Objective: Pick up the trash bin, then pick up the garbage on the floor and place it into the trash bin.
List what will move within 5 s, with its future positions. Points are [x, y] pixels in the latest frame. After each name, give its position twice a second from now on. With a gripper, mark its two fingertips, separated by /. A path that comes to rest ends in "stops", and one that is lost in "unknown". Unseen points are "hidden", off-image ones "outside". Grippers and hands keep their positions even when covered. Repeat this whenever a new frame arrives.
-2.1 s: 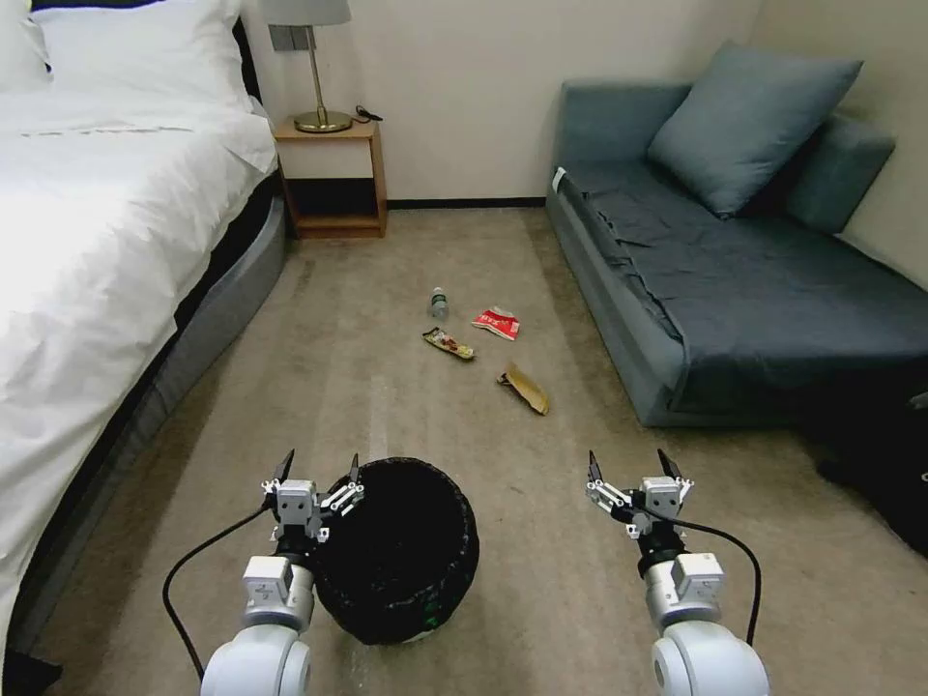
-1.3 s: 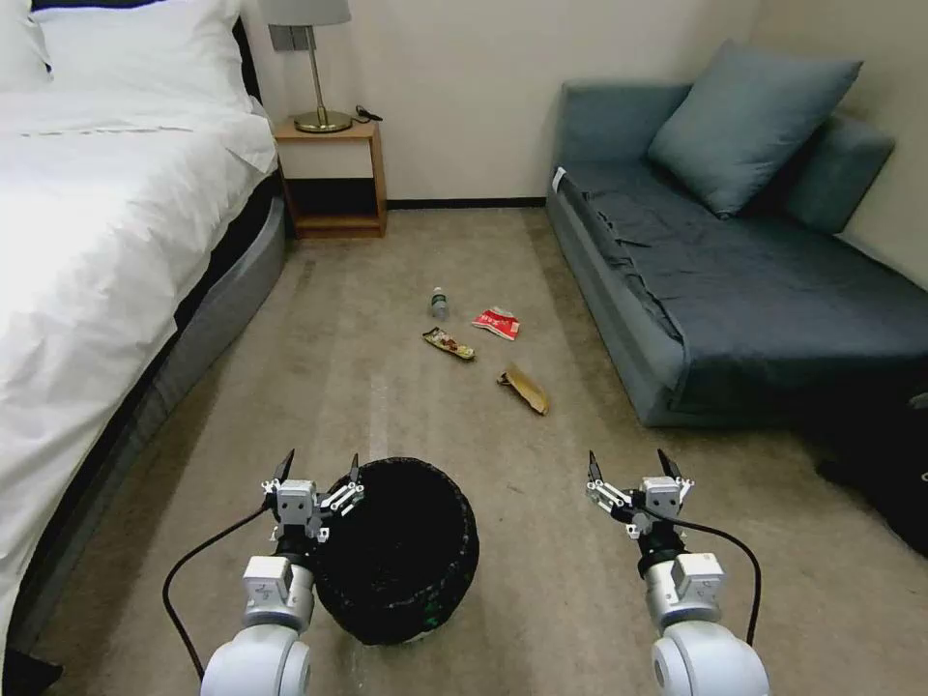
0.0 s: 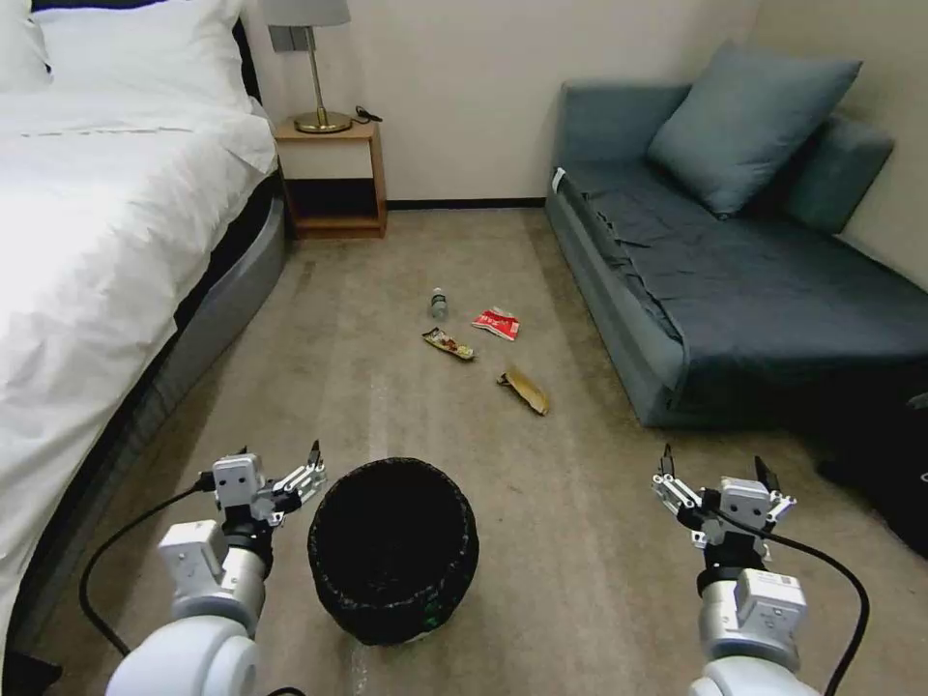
black trash bin: [394, 550] [394, 550] [394, 550] [395, 550] [390, 544] [358, 508] [334, 497] [328, 497] [323, 496] [318, 493] [313, 489]
brown paper wrapper: [525, 389] [525, 389] [525, 389] [525, 389] [525, 389] [525, 389] [525, 389] [530, 417] [535, 445] [541, 487] [548, 537]
red and white wrapper: [497, 323] [497, 323] [497, 323] [497, 323] [497, 323] [497, 323] [497, 323] [500, 343] [502, 362] [505, 390] [508, 423]
yellow printed snack wrapper: [448, 344] [448, 344] [448, 344] [448, 344] [448, 344] [448, 344] [448, 344] [449, 365] [449, 386] [449, 417] [447, 454]
small plastic bottle with green label: [438, 304] [438, 304] [438, 304] [438, 304] [438, 304] [438, 304] [438, 304] [438, 321] [438, 338] [436, 362] [434, 390]
robot's left gripper: [245, 455]/[320, 446] [269, 510]/[334, 497] [285, 538]/[345, 524] [307, 544]/[343, 535] [326, 543]/[330, 542] [296, 508]/[299, 508] [254, 482]/[256, 481] [251, 483]/[253, 482] [244, 482]/[246, 481] [237, 483]/[240, 482] [233, 480]/[235, 479]
robot's right gripper: [758, 464]/[669, 451] [761, 464]/[671, 450] [757, 456]/[670, 442] [757, 456]/[669, 441] [760, 455]/[672, 440] [753, 451]/[670, 431] [719, 436]/[640, 423] [702, 438]/[624, 429] [694, 439]/[617, 432] [681, 441]/[606, 434] [662, 435]/[590, 433]

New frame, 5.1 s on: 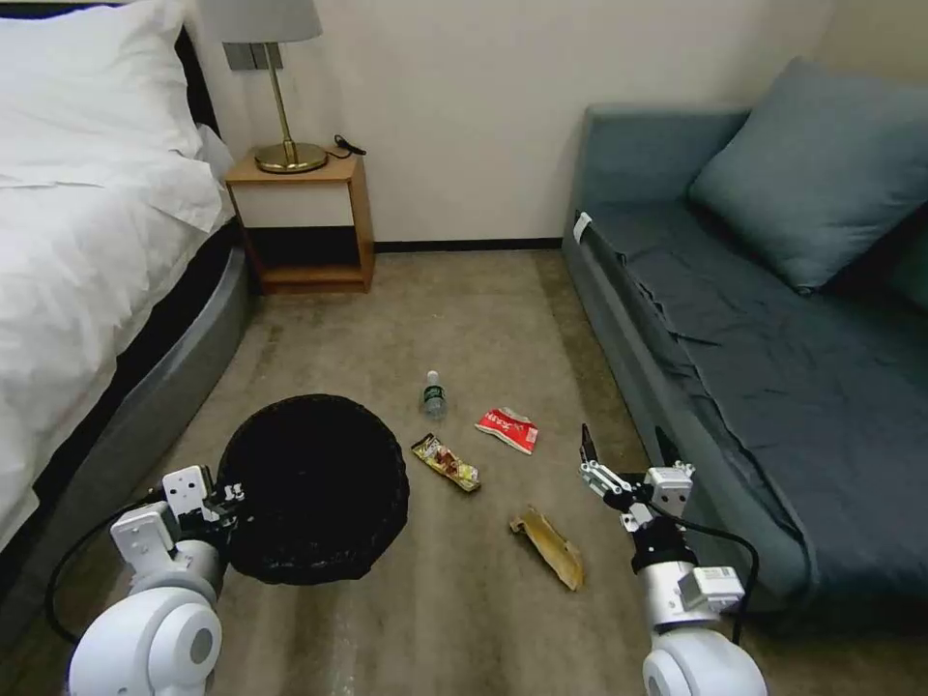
black trash bin: [312, 489] [310, 488] [307, 492] [307, 496] [307, 498] [314, 502] [322, 507] [330, 511] [328, 510] [324, 508] [319, 505]
brown paper wrapper: [550, 547] [550, 545] [550, 545] [553, 541] [557, 536] [493, 518] [412, 496] [331, 474] [326, 489] [340, 512] [350, 530]
robot's left gripper: [234, 478]/[236, 477] [230, 474]/[233, 473] [231, 482]/[233, 481] [228, 487]/[231, 486] [229, 488]/[232, 487] [233, 489]/[236, 489] [260, 499]/[263, 498] [259, 499]/[261, 498] [256, 497]/[259, 496] [250, 496]/[252, 495] [243, 494]/[245, 493]
robot's right gripper: [654, 432]/[584, 431] [572, 501]/[522, 515] [574, 515]/[533, 539] [580, 535]/[551, 553] [571, 542]/[564, 546] [554, 519]/[554, 519] [449, 424]/[449, 425] [331, 500]/[331, 500] [354, 484]/[324, 502] [461, 362]/[403, 381] [673, 364]/[593, 365]

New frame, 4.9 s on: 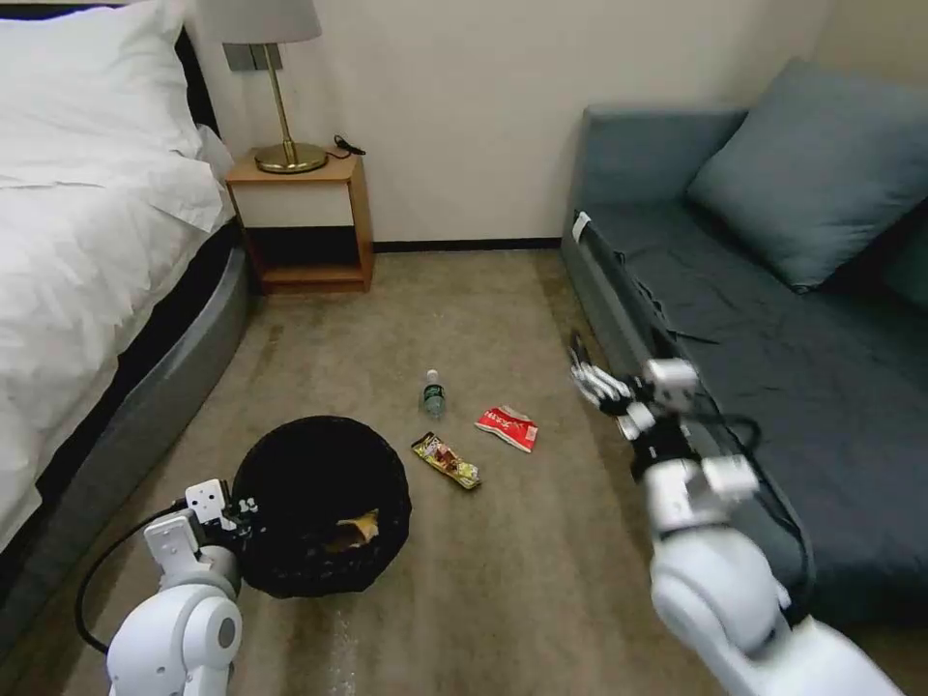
black trash bin: [320, 506] [314, 503] [307, 500] [307, 499] [302, 497] [300, 501] [298, 504] [297, 507] stops
brown paper wrapper: [351, 531] [344, 529] [338, 526] [338, 525] [332, 521] [330, 523] [329, 526] [327, 529] stops
red and white wrapper: [509, 429] [509, 439] [509, 449] [513, 497] [515, 512] [515, 512] [515, 512] [515, 512] [515, 512] [497, 481] [468, 429]
yellow printed snack wrapper: [447, 461] [445, 473] [444, 486] [442, 542] [442, 558] stops
small plastic bottle with green label: [434, 396] [433, 405] [432, 415] [428, 454] [428, 467] stops
robot's left gripper: [246, 495]/[248, 494] [237, 489]/[239, 488] [229, 490]/[231, 489] [230, 489]/[232, 488] [223, 489]/[226, 488] [221, 492]/[223, 491] [219, 498]/[222, 497] stops
robot's right gripper: [656, 335]/[579, 339] [656, 423]/[577, 418] [647, 419]/[569, 417] [640, 416]/[564, 416] [606, 415]/[537, 424] [561, 441]/[513, 466] [542, 465]/[512, 502] [550, 482]/[525, 520] [528, 497]/[514, 518] [522, 508]/[522, 509] [525, 467]/[525, 467]

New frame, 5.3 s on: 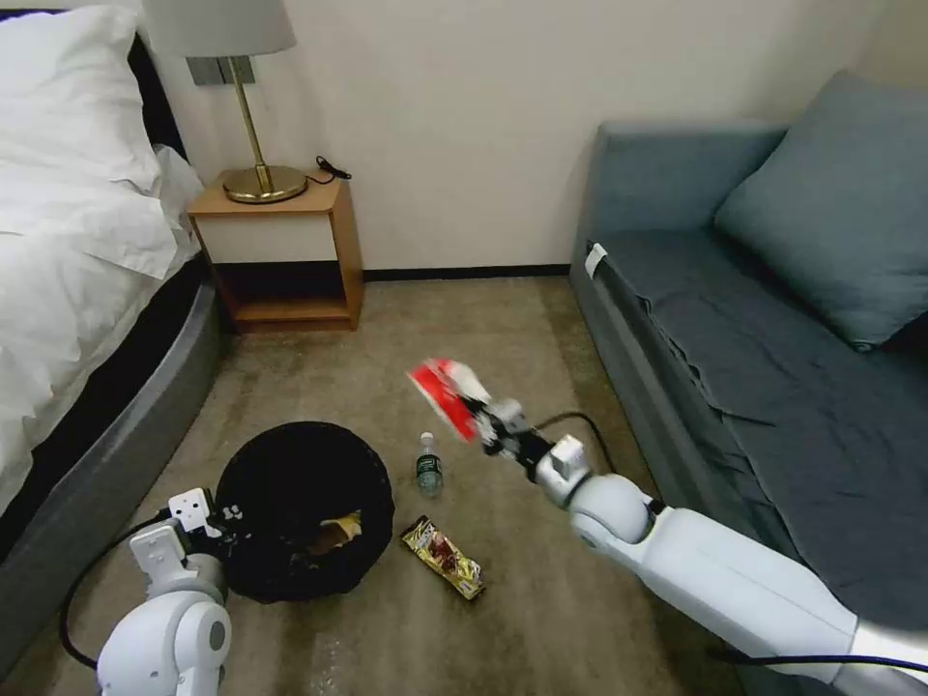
red and white wrapper: [451, 397] [385, 452] [319, 506] [300, 519] stops
robot's left gripper: [229, 502]/[231, 501] [238, 502]/[241, 501] [236, 504]/[238, 503] [221, 500]/[224, 498] [205, 497]/[208, 496] [208, 503]/[211, 502] stops
robot's right gripper: [463, 399]/[462, 399] [337, 468]/[337, 468] [328, 477]/[317, 488] [391, 411]/[351, 442] [465, 485]/[426, 525] [462, 519]/[437, 568] [457, 545]/[437, 596] [461, 542]/[443, 592] [471, 538]/[453, 587] [463, 544]/[450, 579] [459, 554]/[456, 562]

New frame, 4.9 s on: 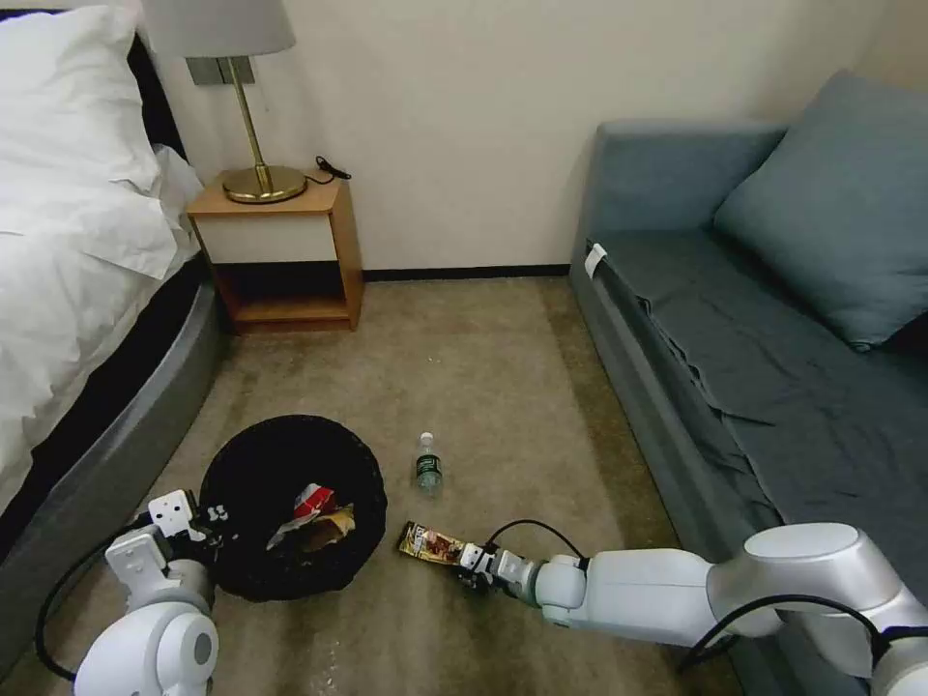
yellow printed snack wrapper: [442, 550] [445, 536] [461, 495] [477, 438] [355, 384] [283, 463] [281, 489] [279, 516] [277, 525] [275, 523] [274, 518]
small plastic bottle with green label: [428, 467] [428, 467] [428, 467] [428, 467] [428, 467] [428, 467] [428, 467] [428, 467] [428, 477] [428, 494] [428, 528]
robot's left gripper: [214, 501]/[217, 500] [216, 503]/[218, 502] [215, 500]/[217, 499] [218, 505]/[220, 504] [232, 507]/[235, 506] [232, 500]/[234, 499] [228, 497]/[231, 496] [218, 500]/[220, 499] [202, 500]/[205, 499] stops
robot's right gripper: [458, 553]/[453, 566] [456, 554]/[456, 555] [485, 509]/[485, 509] [495, 452]/[495, 452] [370, 430]/[369, 430] [307, 494]/[304, 497] [347, 436]/[316, 467] [546, 311]/[479, 332] [655, 397]/[574, 401] [626, 419]/[548, 425] [608, 421]/[533, 431]

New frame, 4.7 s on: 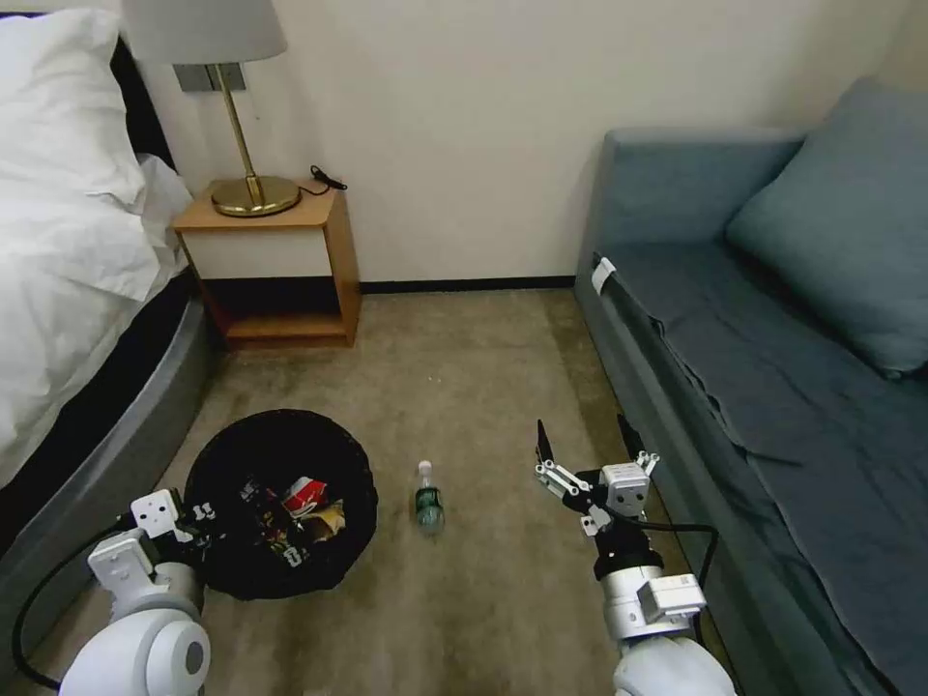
small plastic bottle with green label: [428, 500] [428, 547] [428, 544] [428, 544] [428, 544] [428, 544] [427, 542] [426, 541] [465, 476] [404, 416] [310, 441]
robot's right gripper: [619, 420]/[542, 428] [594, 421]/[522, 434] [540, 419]/[481, 433] [477, 477]/[426, 494] [438, 502]/[392, 528] [446, 517]/[405, 547] [452, 537]/[414, 567] [443, 541]/[423, 556] [448, 506]/[439, 512] [439, 382]/[429, 386] [302, 484]/[290, 493]

